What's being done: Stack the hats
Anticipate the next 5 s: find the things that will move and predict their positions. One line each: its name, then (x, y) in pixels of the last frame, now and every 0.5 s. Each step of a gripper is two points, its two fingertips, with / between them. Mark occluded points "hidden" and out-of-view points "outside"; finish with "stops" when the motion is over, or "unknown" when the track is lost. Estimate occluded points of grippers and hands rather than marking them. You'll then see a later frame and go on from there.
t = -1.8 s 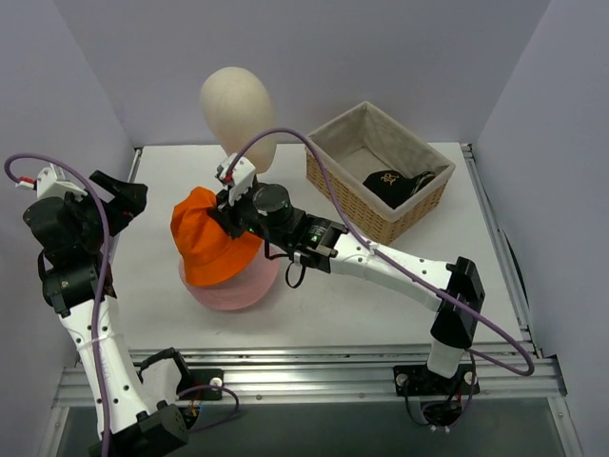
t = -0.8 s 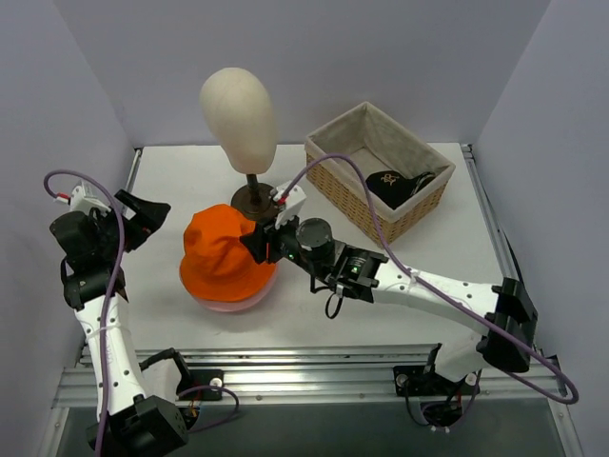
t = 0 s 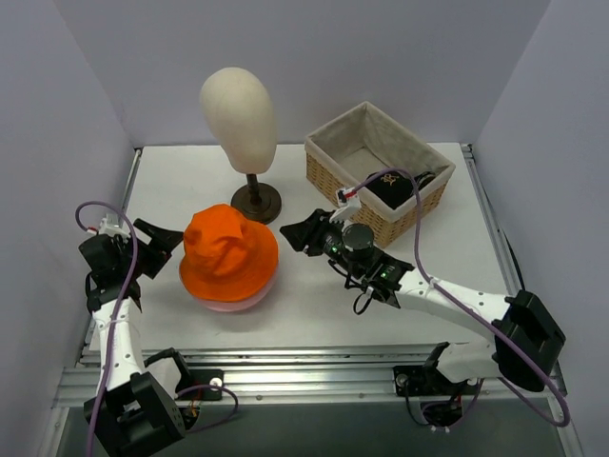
robot's left gripper: (170, 252)/(183, 233) (172, 262)/(181, 242) (175, 252)/(178, 245) (176, 253)/(179, 247) (173, 261)/(180, 245) (181, 267)/(185, 253) (182, 256)/(182, 255) stops
robot's right gripper: (281, 228)/(291, 228) (276, 233)/(285, 234) (273, 236)/(281, 238) (273, 239)/(282, 241) (271, 241)/(280, 243) (270, 244)/(278, 246) (270, 243)/(277, 245) (274, 246)/(276, 247) (276, 253)/(277, 254) (275, 255)/(277, 255) (281, 249)/(287, 250)

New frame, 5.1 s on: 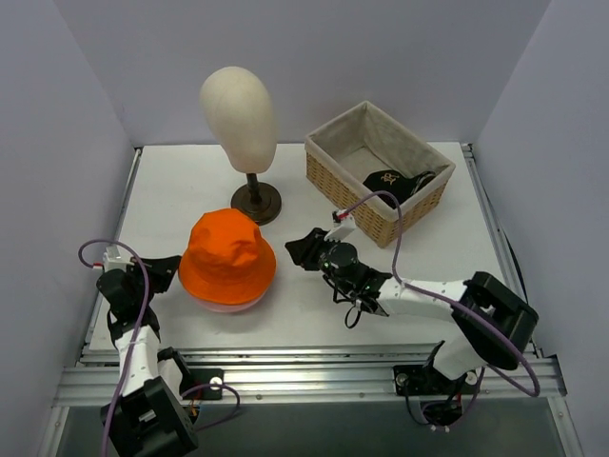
robot's right gripper: (287, 245)/(294, 246) (241, 298)/(254, 287) (229, 320)/(239, 304) (227, 310)/(233, 303) (227, 309)/(228, 306) (229, 317)/(233, 310) (234, 317)/(244, 301) (230, 310)/(239, 296) (233, 296)/(235, 294) (233, 299)/(234, 297) (235, 302)/(236, 299)

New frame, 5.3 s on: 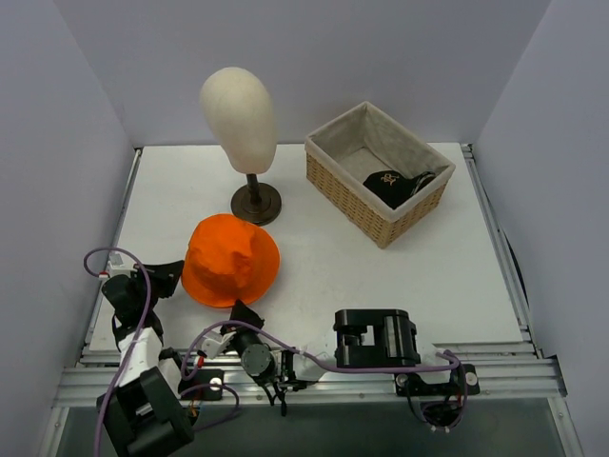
robot's left gripper: (182, 261)/(182, 261) (182, 264)/(183, 261) (172, 263)/(176, 250) (161, 260)/(167, 244) (147, 223)/(165, 207) (187, 191)/(215, 188) (249, 210)/(278, 215) (268, 226)/(297, 235) (255, 225)/(285, 234) (249, 222)/(279, 231) (246, 223)/(277, 231)
robot's right gripper: (235, 303)/(236, 300) (243, 305)/(248, 296) (255, 306)/(264, 295) (274, 247)/(284, 242) (276, 249)/(285, 245) (328, 193)/(343, 195) (405, 171)/(421, 180) (415, 176)/(430, 185) (409, 174)/(422, 182) (408, 174)/(420, 182) (406, 171)/(418, 178)

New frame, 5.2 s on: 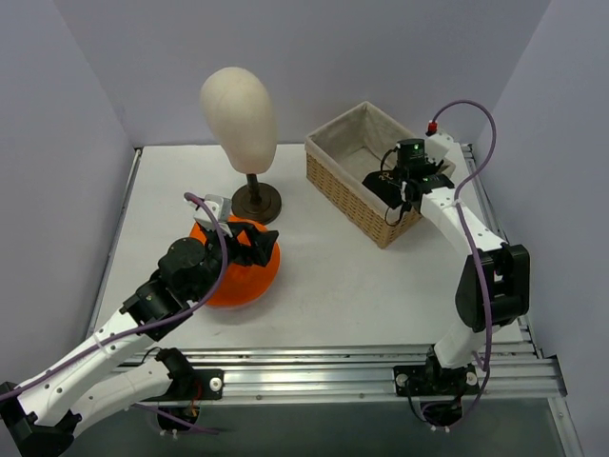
black baseball cap: (394, 189) (392, 185) (390, 177) (388, 158) (383, 146) (377, 125) (369, 108) (326, 78) (278, 50) (257, 49) (243, 55)
robot's left gripper: (245, 223)/(276, 230) (242, 222)/(273, 230) (241, 223)/(272, 230) (237, 224)/(267, 231) (235, 223)/(266, 229) (235, 223)/(266, 229) (235, 223)/(266, 229) (225, 223)/(255, 227) (201, 222)/(229, 225) (186, 227)/(213, 230) (187, 230)/(215, 232)
robot's right gripper: (403, 171)/(415, 178) (403, 171)/(406, 173) (406, 157)/(409, 159) (416, 134)/(419, 137) (407, 139)/(410, 141) (403, 116)/(406, 117) (395, 106)/(398, 107) (354, 65)/(358, 66) (307, 62)/(311, 63) (289, 54)/(293, 55) (269, 77)/(272, 78)

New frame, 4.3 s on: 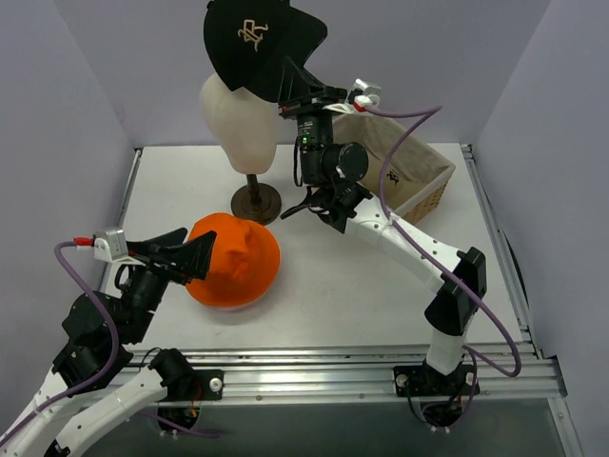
black baseball cap: (261, 47) (248, 52) (232, 62) (221, 68) (229, 71) (241, 104) (250, 112) stops
robot's left gripper: (186, 227)/(214, 229) (188, 229)/(215, 231) (185, 231)/(212, 232) (185, 231)/(212, 233) (184, 232)/(212, 233) (187, 232)/(215, 233) (189, 232)/(217, 233) (193, 229)/(222, 229) (163, 174)/(199, 169) (156, 102)/(186, 96) (165, 98)/(188, 91)
robot's right gripper: (289, 56)/(293, 57) (279, 68)/(282, 69) (262, 82)/(265, 83) (252, 80)/(255, 81) (262, 96)/(264, 97) (278, 121)/(280, 123) (287, 135)/(290, 139) (293, 160)/(308, 170) (326, 112)/(341, 121) (322, 148)/(342, 152) (318, 151)/(339, 152)

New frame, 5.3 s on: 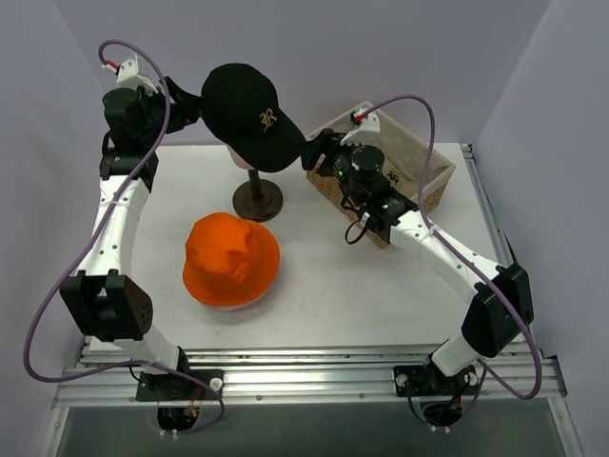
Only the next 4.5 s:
tan baseball cap: (388, 184) (388, 184) (388, 184) (388, 184) (388, 184) (388, 184) (388, 184) (387, 177) (385, 160) (384, 147)
robot's left gripper: (180, 105)/(199, 98) (182, 109)/(199, 102) (186, 108)/(201, 101) (179, 112)/(198, 104) (160, 115)/(191, 106) (231, 197)/(258, 199) (255, 222)/(282, 237) (242, 223)/(268, 237) (239, 222)/(266, 235) (238, 219)/(266, 230)
robot's right gripper: (301, 143)/(322, 144) (289, 142)/(309, 142) (286, 140)/(306, 140) (291, 140)/(312, 140) (383, 96)/(406, 104) (375, 140)/(398, 146) (369, 171)/(389, 175) (380, 168)/(383, 169) (401, 119)/(404, 120) (398, 126)/(402, 127)

